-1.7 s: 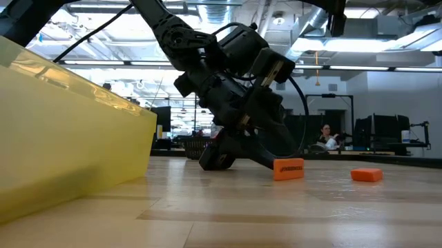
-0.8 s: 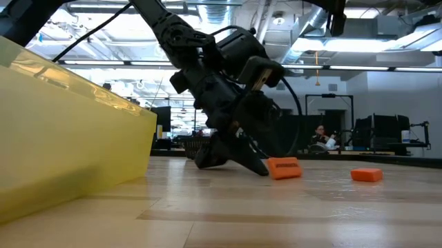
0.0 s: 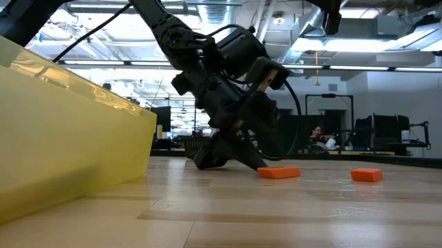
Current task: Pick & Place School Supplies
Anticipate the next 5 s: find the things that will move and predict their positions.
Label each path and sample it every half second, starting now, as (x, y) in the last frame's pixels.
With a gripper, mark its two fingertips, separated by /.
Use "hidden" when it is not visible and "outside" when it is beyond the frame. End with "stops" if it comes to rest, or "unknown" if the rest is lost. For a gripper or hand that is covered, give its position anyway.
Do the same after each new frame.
orange eraser: (278, 172) (280, 172) (281, 172) (282, 172) (282, 172) (279, 170) (267, 162) (271, 167) (277, 167) (280, 145) (305, 94)
robot's left gripper: (265, 183)/(279, 169) (267, 158)/(279, 145) (272, 149)/(285, 132) (272, 162)/(285, 145) (275, 166)/(287, 149) (273, 172)/(285, 156) (248, 193)/(260, 180) (253, 190)/(266, 176) (261, 182)/(262, 181) (271, 144)/(272, 144) (298, 91)/(298, 91)

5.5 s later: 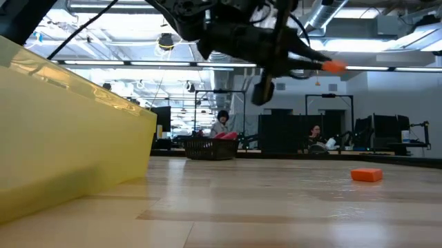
orange eraser: (334, 66) (405, 58) (433, 55) (400, 60) (346, 30) hidden hidden hidden hidden hidden hidden
robot's left gripper: (327, 61)/(328, 60) (395, 50)/(395, 49) (432, 48)/(432, 47) (403, 52)/(404, 51) (311, 16)/(311, 16) outside outside outside outside outside outside

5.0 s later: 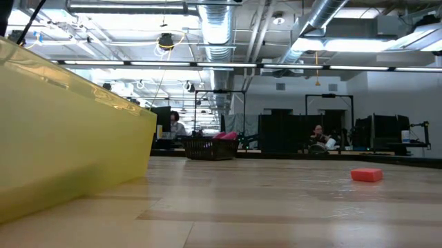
orange eraser: hidden hidden hidden hidden (351, 3) (379, 16) hidden hidden hidden hidden hidden
robot's left gripper: outside outside outside outside (268, 17)/(270, 7) (257, 65)/(260, 54) (260, 62)/(264, 52) (262, 60)/(265, 50) (262, 58)/(266, 48) (263, 56)/(267, 45) (264, 54)/(267, 44)
robot's right gripper: outside outside outside outside outside (396, 42)/(396, 44) outside outside outside (403, 46)/(403, 46) (362, 85)/(362, 85)

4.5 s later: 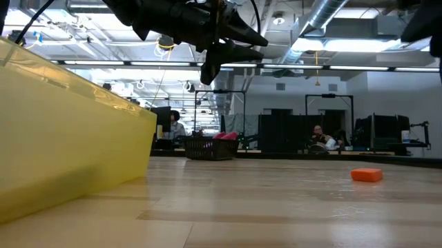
orange eraser: (367, 175) (367, 175) (367, 175) (367, 175) (367, 175) (367, 175) (363, 175) (361, 175) (367, 173) (373, 172) (375, 171)
robot's left gripper: (263, 56)/(267, 45) (264, 54)/(267, 44) (261, 60)/(265, 51) (255, 74)/(259, 65) (238, 100)/(242, 93) (234, 106)/(239, 99) (235, 105)/(239, 98) (237, 102)/(241, 95) stops
robot's right gripper: (403, 46)/(403, 46) (362, 85)/(362, 85) (361, 132)/(361, 132) (381, 149)/(381, 149) (367, 163)/(367, 163) (371, 168)/(371, 168) (375, 179)/(375, 179) (357, 159)/(357, 159) (360, 172)/(360, 172) (386, 188)/(386, 188) (410, 191)/(410, 191)

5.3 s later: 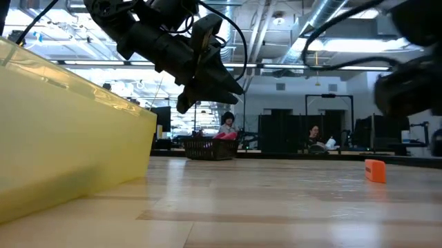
orange eraser: (375, 171) (375, 171) (375, 171) (375, 171) (375, 171) (374, 171) (369, 170) (364, 170) (356, 115) (409, 48) hidden
robot's left gripper: (238, 101)/(242, 93) (239, 100)/(243, 91) (239, 99)/(243, 91) (240, 98)/(244, 89) (240, 98)/(244, 89) (241, 97)/(245, 89) (241, 96)/(245, 88) (242, 95)/(246, 87) (244, 91)/(248, 83) (246, 87)/(250, 79) (248, 84)/(251, 74)
robot's right gripper: outside (383, 109)/(383, 110) (384, 89)/(366, 99) (382, 113)/(353, 116) (383, 149)/(346, 149) (382, 160)/(346, 159) (393, 176)/(356, 175) (367, 192)/(362, 191) (355, 134)/(351, 134) (430, 54)/(427, 56) outside

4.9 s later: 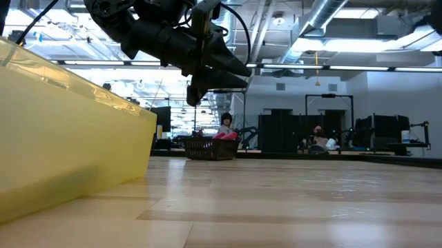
robot's left gripper: (248, 84)/(251, 75) (248, 82)/(251, 73) (248, 82)/(251, 73) outside outside outside outside outside (116, 31)/(114, 23) (121, 57)/(119, 49) (121, 60)/(119, 52)
robot's right gripper: outside outside outside outside outside outside outside outside outside (383, 34)/(370, 57) (378, 34)/(361, 59)

